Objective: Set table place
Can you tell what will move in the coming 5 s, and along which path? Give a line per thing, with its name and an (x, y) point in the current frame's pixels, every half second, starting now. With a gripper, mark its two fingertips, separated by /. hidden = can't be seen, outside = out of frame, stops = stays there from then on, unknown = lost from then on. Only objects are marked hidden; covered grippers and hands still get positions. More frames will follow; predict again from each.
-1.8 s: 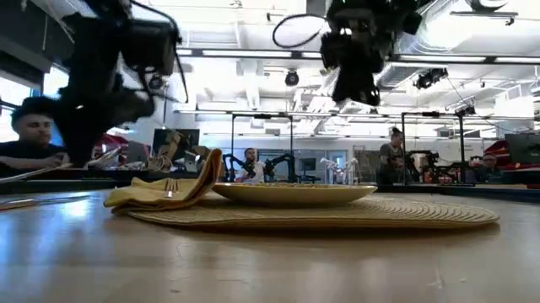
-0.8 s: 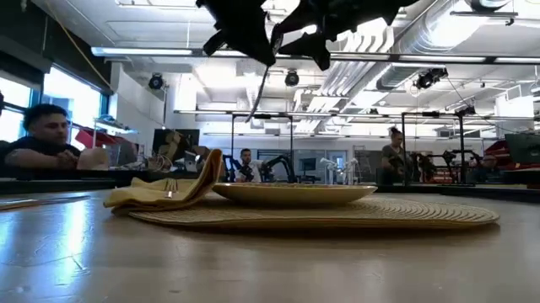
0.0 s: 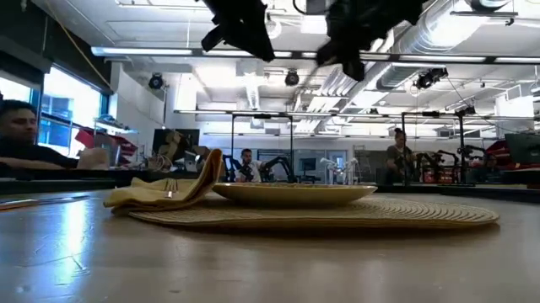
copper spoon: (321, 56) (411, 158) (408, 192) (390, 192) (383, 193) (381, 192) (381, 195) (383, 201) stops
left gripper: (267, 61)/(273, 58) (259, 65)/(269, 57) (234, 56)/(243, 45) (228, 52)/(237, 41) (224, 56)/(234, 46) (215, 61)/(225, 53) (197, 65)/(207, 59) (123, 75)/(133, 76) (41, 142)/(63, 145) (35, 200)/(54, 203) (55, 202)/(62, 202)
right gripper: (317, 66)/(317, 57) (394, 149)/(401, 146) (383, 181)/(392, 178) (371, 184)/(379, 182) (378, 190)/(385, 189) (378, 188)/(378, 184) (367, 177)/(346, 163) (350, 168)/(338, 150) (348, 165)/(340, 144) (359, 165)/(352, 144) (358, 159)/(350, 135)

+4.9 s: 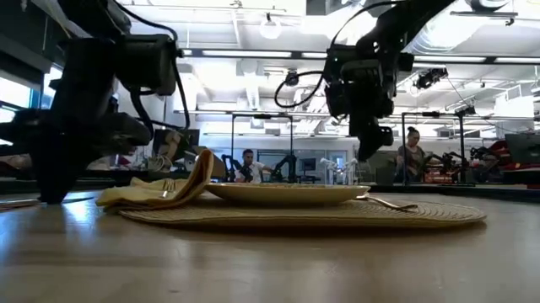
copper knife: (40, 202) (40, 201) (44, 200) (47, 199) (49, 198) (61, 198) (73, 198) hidden hidden hidden hidden
left gripper: (47, 203)/(55, 203) (77, 199)/(84, 199) (61, 188)/(75, 190) (35, 185)/(57, 188) (51, 198)/(63, 199) (76, 194)/(82, 194) (91, 193)/(97, 193) (141, 190)/(147, 189) (202, 104)/(206, 101) (193, 49)/(197, 45) (172, 17)/(175, 12)
right gripper: (359, 162)/(352, 138) (355, 152)/(346, 125) (356, 150)/(348, 122) (357, 151)/(350, 122) (356, 150)/(349, 122) (345, 139)/(337, 107) (314, 102)/(307, 71) (301, 62)/(294, 32) (283, 76)/(275, 47) (243, 128)/(230, 106) (210, 181)/(191, 170)

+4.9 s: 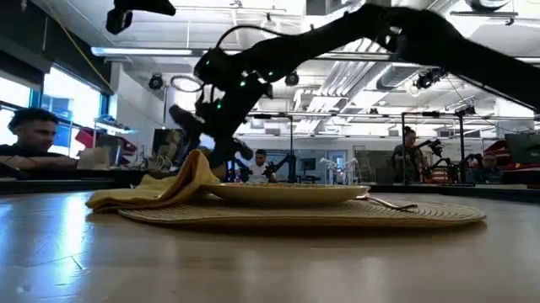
copper spoon: (383, 203) (383, 203) (383, 203) (383, 203) (383, 203) (383, 203) (383, 203) (383, 203) (414, 205) (426, 205) (431, 205)
round woven placemat: (301, 212) (301, 212) (301, 212) (301, 212) (301, 212) (301, 212) (301, 212) (301, 212) (332, 218) (338, 220) (341, 221)
yellow plate: (287, 194) (287, 194) (287, 194) (287, 194) (287, 194) (287, 194) (287, 194) (287, 194) (309, 195) (317, 196) (321, 196)
yellow cloth napkin: (162, 188) (162, 188) (162, 188) (162, 188) (162, 188) (162, 188) (162, 188) (162, 188) (181, 187) (190, 186) (194, 185)
left gripper: (172, 15)/(175, 11) (171, 19)/(175, 14) (171, 19)/(175, 14) (170, 20)/(173, 16) (170, 20)/(173, 16) (170, 20)/(173, 16) (169, 21)/(173, 17) (169, 22)/(172, 18) (169, 24)/(172, 20) stops
right gripper: (209, 174)/(191, 160) (208, 189)/(191, 181) (202, 189)/(191, 183) (218, 189)/(210, 188) (220, 189)/(213, 187) (219, 188)/(213, 186) (212, 177)/(205, 175) (219, 189)/(213, 188) (285, 194)/(278, 193) (315, 164)/(309, 163) (323, 161)/(317, 160)

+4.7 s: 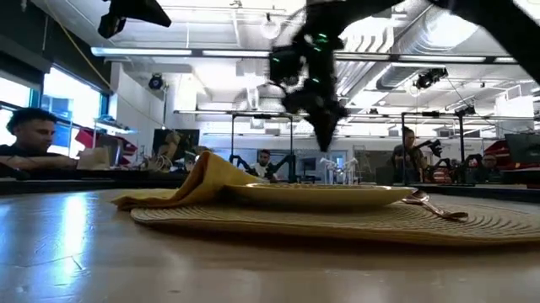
copper knife: hidden hidden hidden hidden hidden hidden (521, 205) (524, 206) (526, 208) (524, 206) (513, 195)
left gripper: (168, 27)/(171, 23) (168, 28)/(171, 24) (167, 30)/(171, 25) (167, 31)/(170, 27) (165, 33)/(169, 28) (164, 34)/(168, 30) (168, 40)/(172, 36) (177, 45)/(181, 41) (180, 39)/(184, 35) (185, 29)/(189, 24) (183, 24)/(187, 19)
right gripper: (327, 151)/(321, 151) (320, 167)/(315, 166) (314, 182)/(308, 180) (341, 190)/(335, 187) (418, 188)/(413, 183) (494, 186)/(491, 179) (538, 180)/(538, 173) (538, 173)/(538, 168) outside outside outside

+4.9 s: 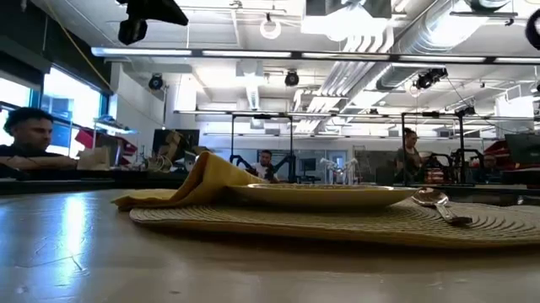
copper spoon: (440, 205) (440, 206) (440, 207) (456, 207) (456, 211) (453, 210) stops
copper knife: (516, 199) (498, 178) (479, 157) (472, 171) (483, 180) (481, 182) (499, 215) stops
left gripper: (185, 26)/(188, 21) (178, 15)/(181, 11) (171, 3)/(174, 0) (171, 3)/(174, 0) (171, 3)/(174, 0) (171, 3)/(174, 0) (171, 3)/(174, 0) (140, 6)/(143, 2) outside outside (17, 4)/(35, 2)
right gripper: outside outside (511, 152)/(503, 148) (493, 171)/(483, 167) (516, 178)/(507, 175) (493, 183)/(483, 181) (505, 192)/(470, 180) (538, 183)/(515, 177) (432, 147)/(400, 121) (375, 85)/(356, 59) (388, 42)/(375, 15)

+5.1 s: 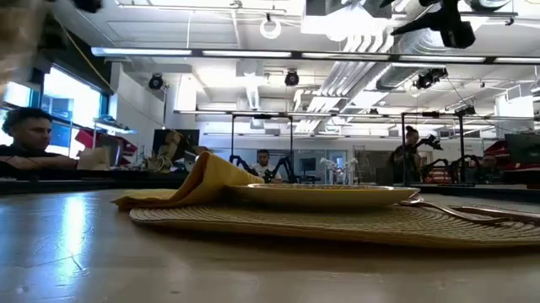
amber faceted glass: (12, 40) (208, 120) (223, 148) (224, 149) stops
left gripper: (17, 4)/(35, 2) (190, 109)/(199, 94) (213, 132)/(220, 128) (213, 131)/(220, 126) (207, 114)/(217, 109) (194, 72)/(204, 64) (176, 33)/(186, 21) (162, 19)/(170, 4) (156, 37)/(161, 21) (152, 89)/(155, 75) (146, 117)/(148, 107)
right gripper: (391, 34)/(379, 7) (405, 57)/(391, 35) (405, 57)/(391, 35) (409, 59)/(396, 38) (429, 61)/(419, 44) (454, 48)/(450, 39) (442, 45)/(442, 40) (423, 56)/(424, 50) (421, 62)/(422, 57) (421, 65)/(422, 60) (420, 67)/(421, 62)

